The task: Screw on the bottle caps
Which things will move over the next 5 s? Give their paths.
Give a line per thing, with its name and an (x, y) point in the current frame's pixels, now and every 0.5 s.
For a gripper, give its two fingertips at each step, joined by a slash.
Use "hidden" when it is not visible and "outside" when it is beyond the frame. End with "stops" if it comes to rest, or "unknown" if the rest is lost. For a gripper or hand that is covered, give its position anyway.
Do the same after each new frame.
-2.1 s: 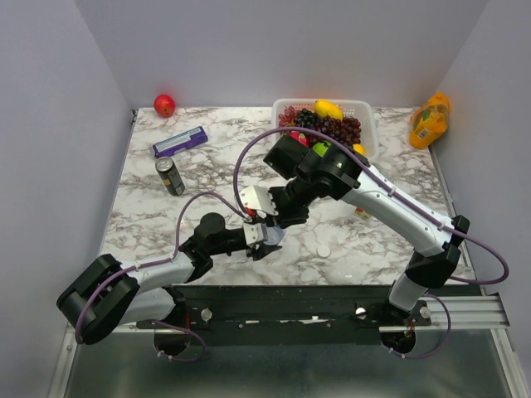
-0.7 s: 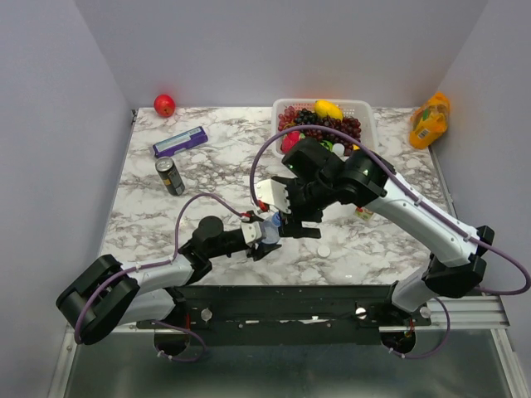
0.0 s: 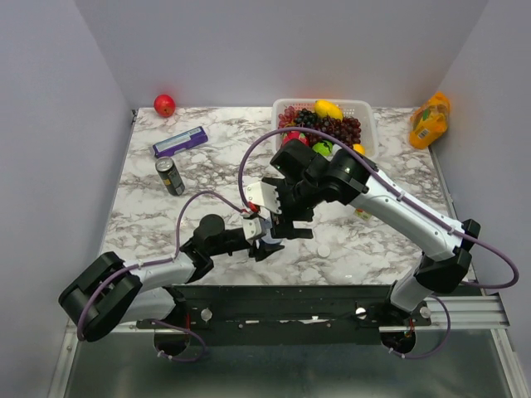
small blue-capped water bottle: (270, 231) (269, 230) (268, 229) (268, 228) (269, 225) (275, 224) (275, 224) (275, 224) (275, 224) (275, 219) (273, 210)
robot's left gripper: (279, 226)/(285, 246) (282, 225)/(288, 244) (280, 223)/(287, 241) (279, 222)/(286, 240) (275, 217)/(283, 235) (279, 220)/(283, 241) (280, 219)/(283, 240) (280, 218)/(284, 239) (280, 217)/(284, 238) (277, 214)/(283, 234) (269, 205)/(279, 222)
robot's right gripper: (288, 237)/(282, 204) (288, 237)/(280, 205) (288, 236)/(280, 204) (292, 236)/(285, 203) (303, 238)/(298, 207) (288, 216)/(279, 184) (287, 228)/(276, 203) (287, 226)/(279, 207) (287, 219)/(282, 206) (284, 213)/(283, 203) (281, 204)/(285, 196)

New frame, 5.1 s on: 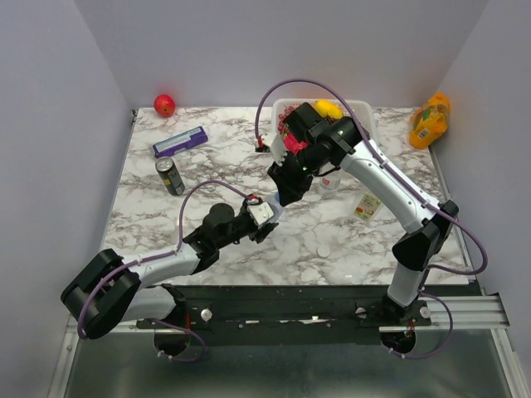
small blue-capped water bottle: (273, 209) (274, 206) (275, 204) (284, 193) (291, 191) stops
robot's left gripper: (268, 204)/(279, 222) (271, 203)/(282, 220) (273, 199)/(287, 222) (251, 202)/(270, 221) (238, 204)/(260, 219) (239, 203)/(260, 219) (242, 199)/(263, 215) (245, 195)/(266, 211) (251, 190)/(271, 206) (252, 189)/(272, 206) (256, 189)/(275, 208)
robot's right gripper: (281, 204)/(285, 196) (281, 200)/(285, 192) (281, 194)/(284, 186) (286, 184)/(290, 176) (294, 183)/(298, 176) (295, 184)/(301, 172) (294, 183)/(302, 169) (341, 149)/(357, 131) (378, 169)/(400, 158) (374, 174)/(392, 165) (380, 176)/(387, 173)

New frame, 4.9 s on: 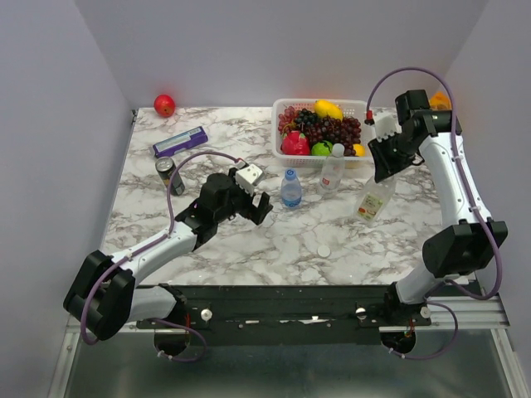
large clear juice bottle: (374, 197) (359, 187) (330, 218) (302, 245) (295, 231) (293, 228) (291, 226) (291, 230) (292, 231) (270, 227) (250, 194)
robot's left gripper: (253, 189)/(273, 206) (290, 185)/(303, 211) (316, 202)/(322, 231) (287, 200)/(290, 232) (286, 225)/(280, 255) (292, 218)/(288, 249) (284, 209)/(287, 239) (291, 213)/(289, 244) (293, 222)/(289, 245) (261, 224)/(267, 245) (233, 195)/(249, 209)
robot's right gripper: (380, 179)/(387, 175) (373, 174)/(380, 167) (369, 205)/(372, 194) (328, 242)/(322, 229) (321, 235)/(313, 225) (321, 241)/(311, 232) (317, 240)/(308, 231) (313, 240)/(304, 231) (314, 238)/(305, 229) (312, 220)/(310, 192) (322, 266)/(316, 248)

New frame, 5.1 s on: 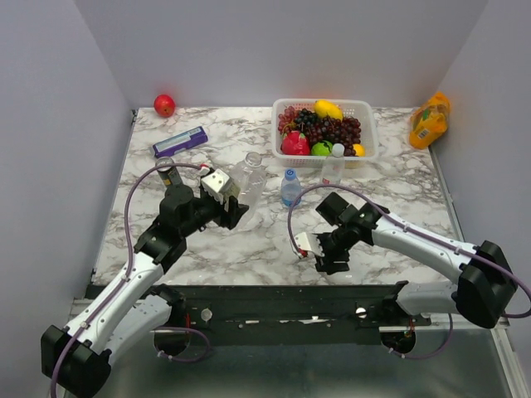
large clear juice bottle: (246, 187) (247, 188) (247, 188) (247, 188) (253, 198) (264, 217) (276, 236) (278, 237) (278, 239) (275, 237) (271, 232)
robot's left gripper: (232, 192)/(249, 206) (233, 194)/(250, 207) (234, 195)/(250, 207) (234, 195)/(250, 207) (236, 198)/(251, 210) (263, 227)/(269, 249) (273, 231)/(277, 253) (272, 232)/(276, 255) (272, 233)/(276, 255) (267, 230)/(274, 251) (259, 226)/(268, 246)
robot's right gripper: (328, 272)/(322, 254) (324, 264)/(321, 246) (327, 259)/(324, 242) (326, 260)/(322, 244) (323, 255)/(321, 245) (313, 216)/(312, 203) (297, 237)/(292, 224) (298, 231)/(293, 218) (296, 237)/(290, 224) (293, 234)/(287, 221) (287, 228)/(284, 215)

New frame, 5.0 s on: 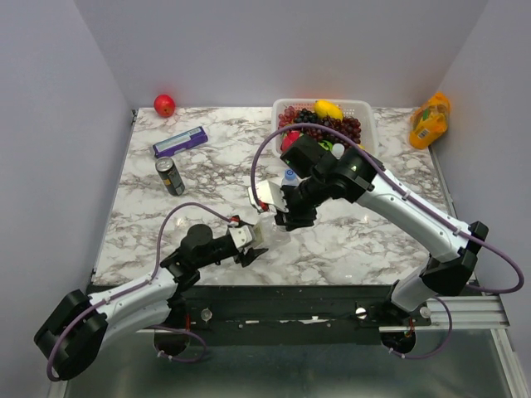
robot's right gripper: (287, 228)/(284, 215) (284, 223)/(283, 211) (284, 224)/(285, 212) (287, 227)/(289, 213) (287, 227)/(291, 207) (298, 224)/(302, 198) (288, 202)/(290, 186) (281, 210)/(282, 195) (280, 208)/(282, 186) (292, 227)/(289, 192) (285, 230)/(278, 198)

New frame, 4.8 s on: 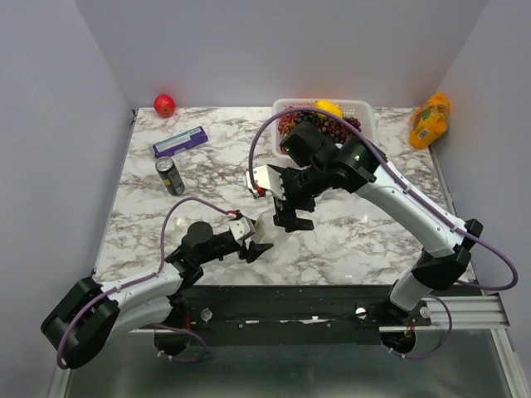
large clear juice bottle: (270, 226) (268, 224) (267, 222) (267, 220) (269, 219) (273, 225) (272, 227) (271, 226) (267, 222) (260, 213) (256, 208)
robot's left gripper: (265, 224)/(274, 244) (265, 222)/(275, 241) (264, 221)/(274, 239) (263, 221)/(273, 239) (262, 219)/(272, 237) (263, 220)/(271, 241) (263, 219)/(270, 240) (262, 218)/(269, 239) (260, 219)/(267, 240) (243, 212)/(256, 229) (237, 211)/(252, 227)
robot's right gripper: (286, 229)/(280, 197) (285, 230)/(278, 198) (287, 230)/(280, 198) (295, 232)/(290, 201) (295, 218)/(293, 185) (292, 219)/(277, 186) (294, 228)/(278, 203) (292, 225)/(280, 207) (288, 221)/(280, 209) (271, 202)/(270, 192) (267, 196)/(269, 188)

